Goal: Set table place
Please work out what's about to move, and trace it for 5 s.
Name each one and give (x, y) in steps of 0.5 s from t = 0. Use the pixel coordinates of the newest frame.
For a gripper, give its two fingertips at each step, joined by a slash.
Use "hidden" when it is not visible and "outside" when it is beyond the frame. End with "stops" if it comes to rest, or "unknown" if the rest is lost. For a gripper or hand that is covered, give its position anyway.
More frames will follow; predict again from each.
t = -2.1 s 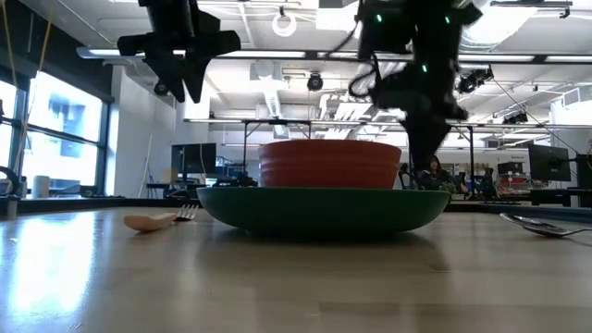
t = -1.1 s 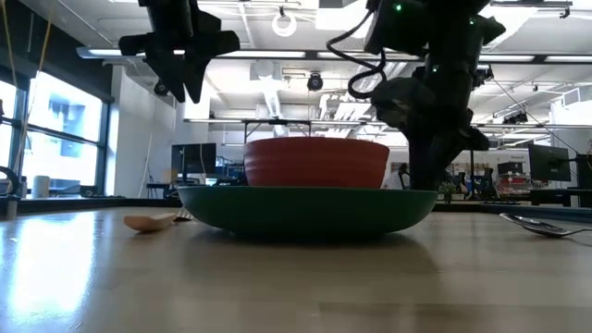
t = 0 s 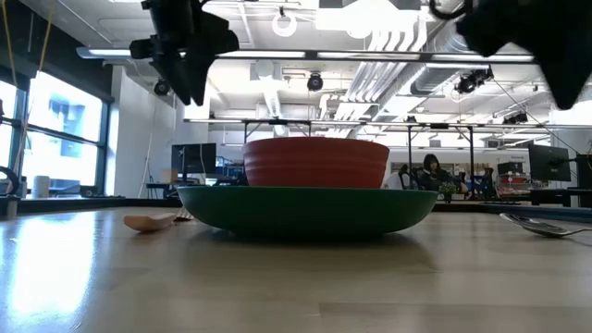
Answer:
spoon with green handle: (568, 228) (568, 228) (568, 228) (568, 228) (571, 228) (520, 169) (434, 71) (388, 92) (357, 116) (370, 116) (427, 99)
robot's left gripper: (188, 104)/(198, 106) (201, 103)/(210, 104) (203, 104)/(213, 104) (203, 104)/(213, 104) (203, 104)/(212, 104) (202, 104)/(212, 104) (197, 105)/(206, 106) (190, 106)/(198, 107) stops
robot's right gripper: (565, 113)/(565, 113) outside outside outside outside outside (446, 52)/(447, 53) (387, 93)/(387, 94) (379, 120)/(379, 121) (377, 124)/(377, 125) (378, 70)/(378, 71)

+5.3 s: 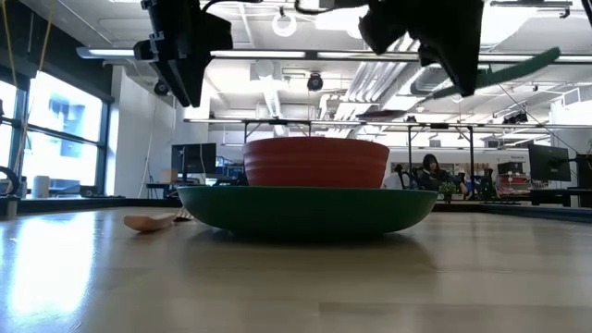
spoon with green handle: (461, 89) (430, 108) (399, 127) (382, 139) (385, 142) (383, 146) (374, 151) (364, 156) stops
robot's left gripper: (187, 106)/(195, 107) (190, 106)/(199, 107) (190, 106)/(199, 107) (191, 106)/(200, 107) (191, 106)/(200, 107) (191, 106)/(200, 107) (191, 106)/(199, 107) (191, 105)/(199, 106) (170, 96)/(171, 96) (168, 122)/(168, 122) (168, 120)/(168, 120)
robot's right gripper: (467, 94)/(467, 94) (431, 124)/(431, 125) (405, 144)/(405, 144) (393, 143)/(393, 144) (393, 141)/(394, 146) (390, 143)/(392, 148) (358, 105)/(361, 111) (350, 106)/(353, 110) (406, 38)/(406, 39) (473, 14)/(473, 14) (440, 54)/(440, 54)

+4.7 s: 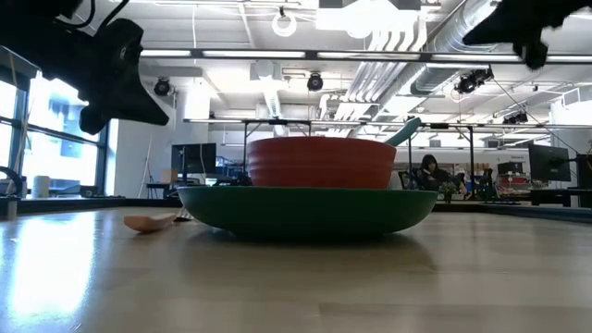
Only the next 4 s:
robot's left gripper: (168, 122)/(168, 122) (168, 115)/(168, 115) (152, 104)/(152, 104) (145, 94)/(145, 94) stops
robot's right gripper: (464, 40)/(464, 40) (433, 73)/(433, 73) (459, 64)/(459, 64) (463, 95)/(463, 95) (459, 112)/(459, 112) stops

